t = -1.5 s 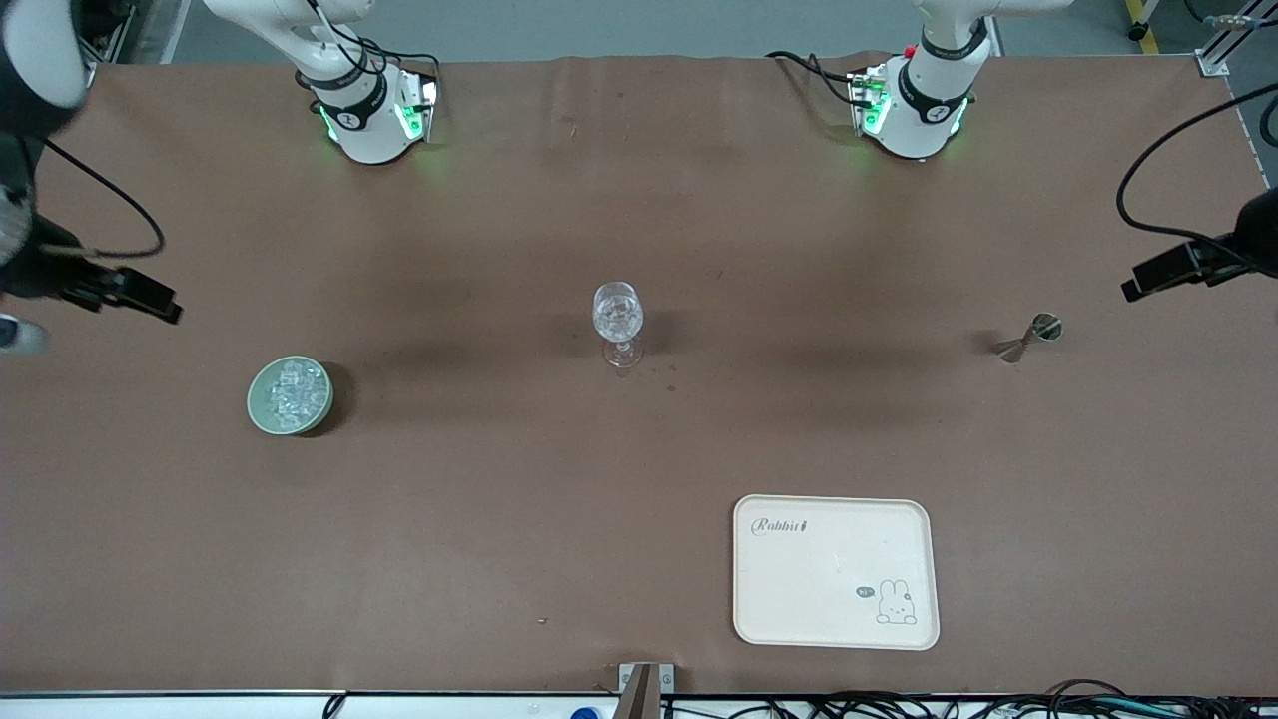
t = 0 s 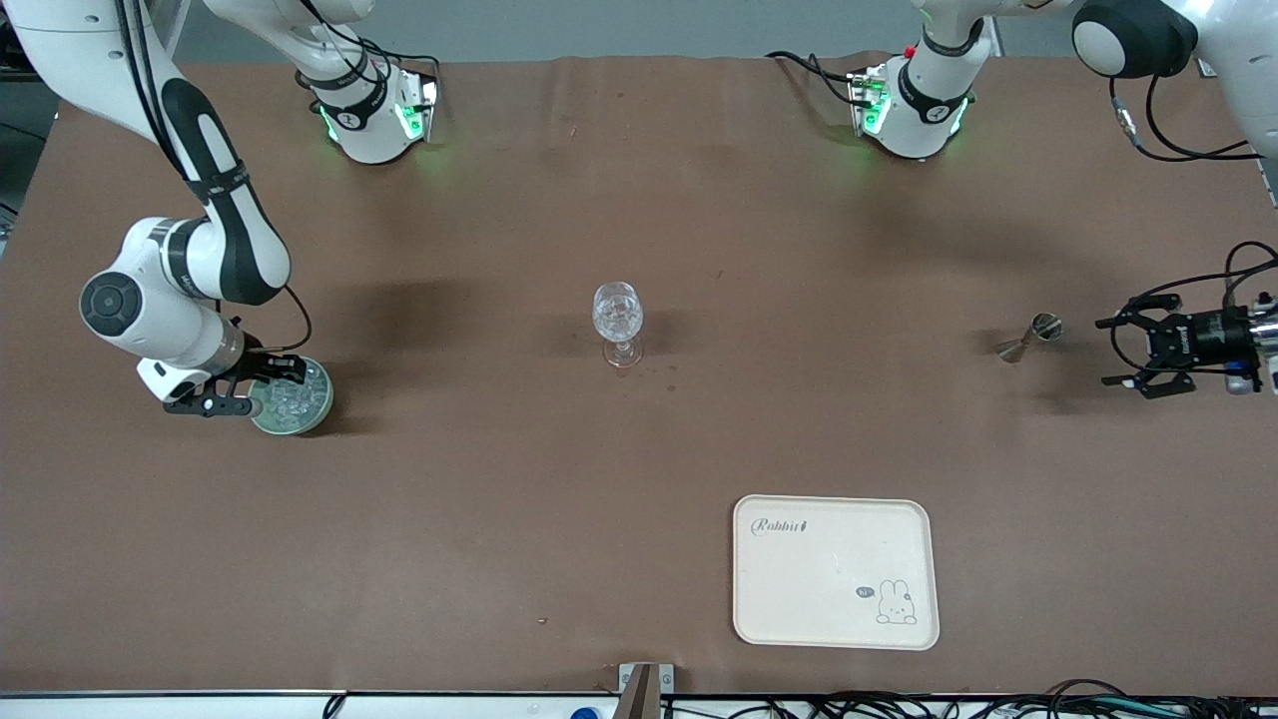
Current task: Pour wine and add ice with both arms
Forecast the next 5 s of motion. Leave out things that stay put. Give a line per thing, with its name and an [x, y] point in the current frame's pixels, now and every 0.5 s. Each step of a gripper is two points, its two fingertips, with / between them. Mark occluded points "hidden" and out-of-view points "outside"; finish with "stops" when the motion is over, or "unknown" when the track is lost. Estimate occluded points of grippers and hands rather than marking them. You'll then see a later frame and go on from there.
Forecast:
metal jigger: [1030, 337] [1030, 337] [1030, 337] [1030, 337] [1031, 338] [1041, 344] [1002, 347] [900, 337] [803, 321] [719, 318] [673, 314]
clear ice cube: [296, 382] [296, 382] [296, 382] [296, 382] [295, 382] [276, 382] [196, 364] [77, 300] [57, 274] [67, 275] [73, 276]
robot's left gripper: [1104, 380]/[1097, 328] [1063, 369]/[1054, 320] [1040, 371]/[1028, 322] [1025, 364]/[1016, 333] [1022, 356]/[1018, 346] [1038, 358]/[1034, 346] [1012, 358]/[1009, 345] [883, 346]/[883, 332] [786, 332]/[787, 319] [702, 334]/[704, 321] [674, 334]/[675, 322]
robot's right gripper: [266, 377]/[299, 378] [272, 374]/[303, 374] [273, 379]/[303, 379] [278, 380]/[300, 380] [280, 382]/[298, 382] [262, 380]/[281, 382] [182, 368]/[205, 372] [69, 286]/[98, 291] [57, 266]/[86, 271] [67, 267]/[96, 271] [73, 267]/[103, 272]

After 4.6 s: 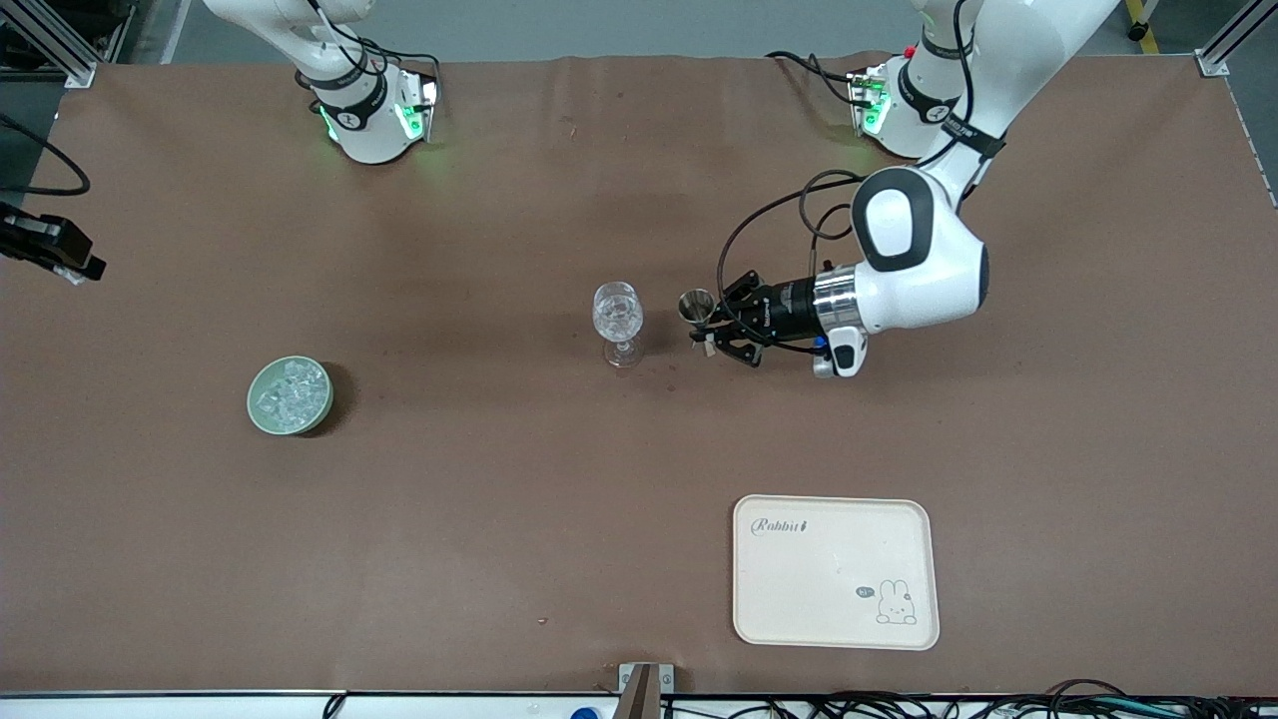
metal jigger: [699, 318] [666, 314] [651, 317] [651, 318] [656, 318] [661, 319] [662, 320] [661, 320] [671, 335] [681, 351] [698, 370]
clear ice cube: [70, 276] [74, 276] [77, 276] [78, 276] [79, 276] [79, 276] [81, 276] [82, 276] [159, 283] [241, 291] [325, 298]
robot's left gripper: [694, 335]/[695, 323] [669, 333]/[670, 321] [663, 341]/[666, 329] [653, 331]/[657, 320] [655, 331]/[659, 321] [653, 327]/[659, 316] [660, 330]/[666, 320] [656, 328]/[662, 318] [655, 328]/[660, 317] [659, 346]/[661, 334] [717, 393]/[717, 379]
robot's right gripper: [70, 267]/[100, 272] [73, 267]/[103, 272] [77, 268]/[106, 272] [78, 268]/[107, 272] [78, 268]/[107, 272] [80, 268]/[108, 271] [80, 267]/[109, 271] [81, 267]/[110, 271] [82, 267]/[111, 271] [132, 260]/[160, 266] [335, 291]/[359, 301]

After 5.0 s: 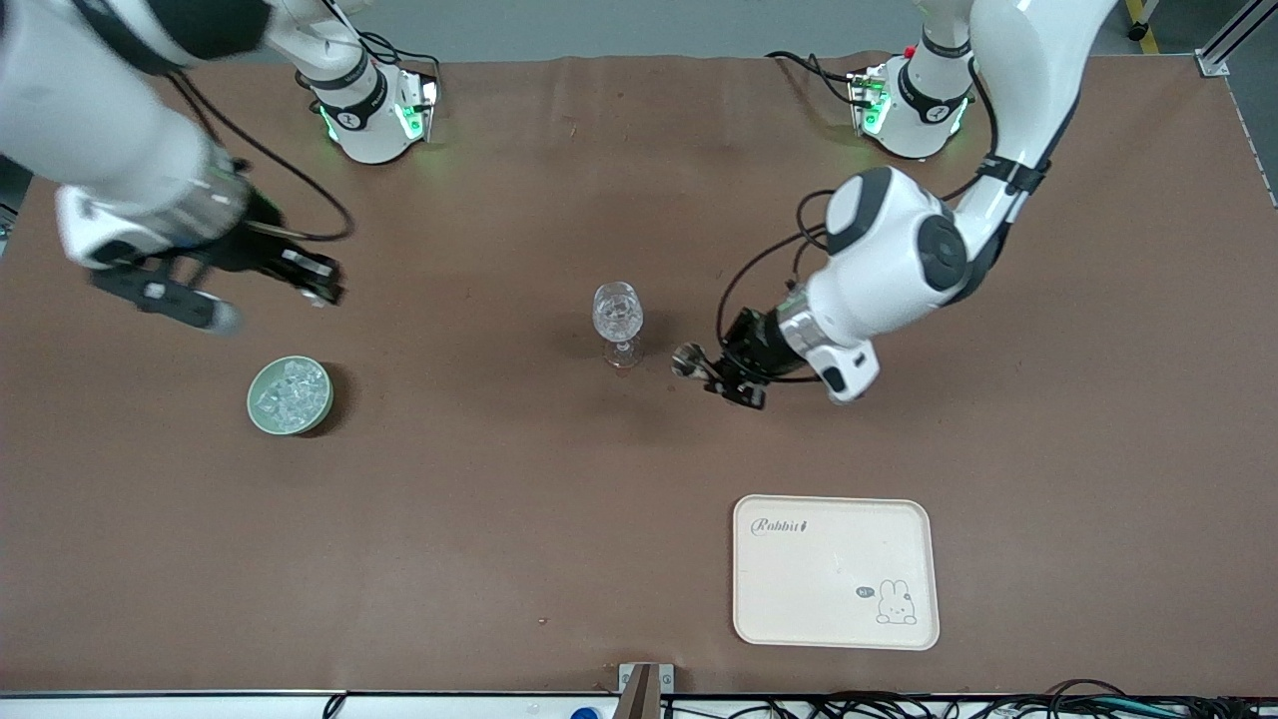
metal jigger: [691, 365] [773, 424] [856, 482] [926, 535] [920, 558] [899, 567] [885, 568] stops
clear ice cube: [316, 298] [423, 300] [530, 302] [621, 304] [621, 304] [621, 304] [621, 305] [620, 310] stops
robot's left gripper: [710, 387]/[710, 374] [817, 451]/[814, 436] [889, 503]/[884, 489] [921, 547]/[913, 535] [918, 575]/[910, 563] [892, 580]/[883, 568] [886, 587]/[866, 558] [939, 587]/[904, 532] [982, 543]/[972, 485] [1056, 551]/[1051, 491] [1064, 470]/[1108, 435]
robot's right gripper: [314, 287]/[339, 296] [513, 307]/[534, 318] [589, 294]/[609, 304] [601, 289]/[621, 298] [607, 287]/[626, 295] [606, 288]/[625, 297] [604, 288]/[626, 298] [598, 289]/[630, 304] [494, 298]/[554, 325] [227, 300]/[297, 329] [47, 276]/[127, 295]

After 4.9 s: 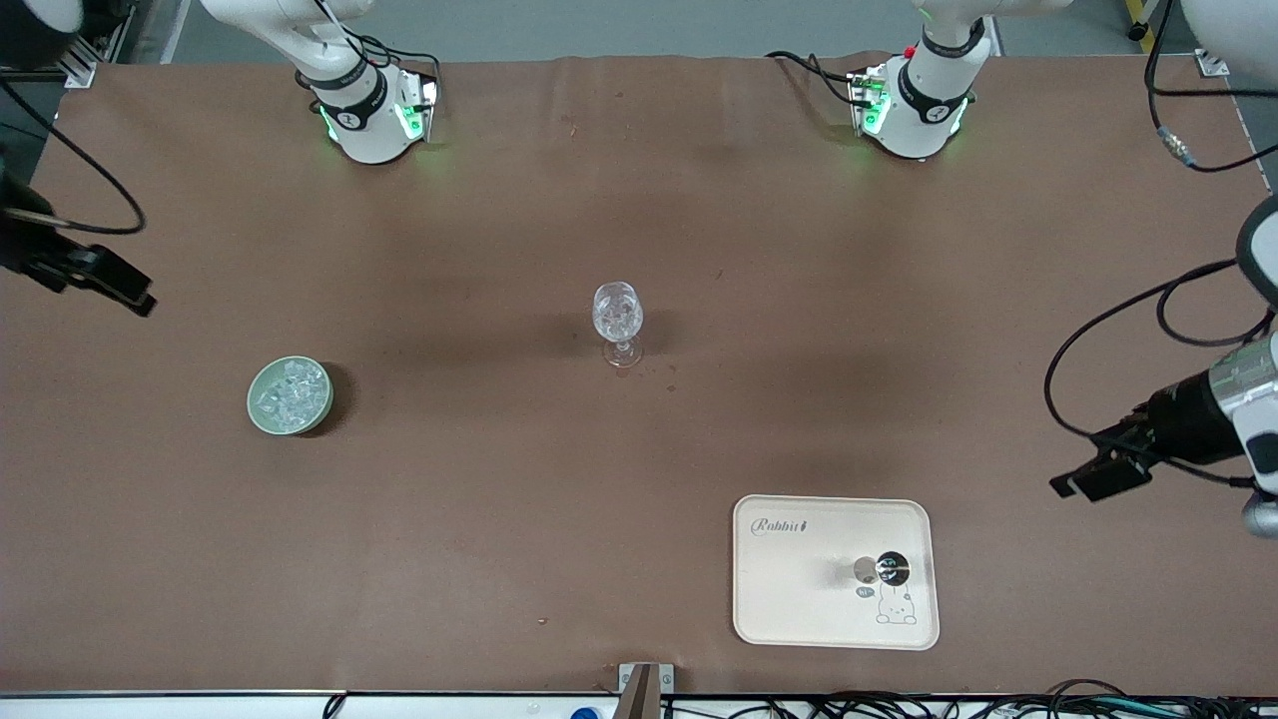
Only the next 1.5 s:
robot's left gripper: [1057, 491]/[1091, 448] [1083, 377]/[1153, 365] [1074, 290]/[1152, 290] [1066, 302]/[1146, 303]
robot's right gripper: [73, 288]/[151, 310] [20, 264]/[102, 280] [11, 250]/[96, 264] [11, 251]/[96, 264]

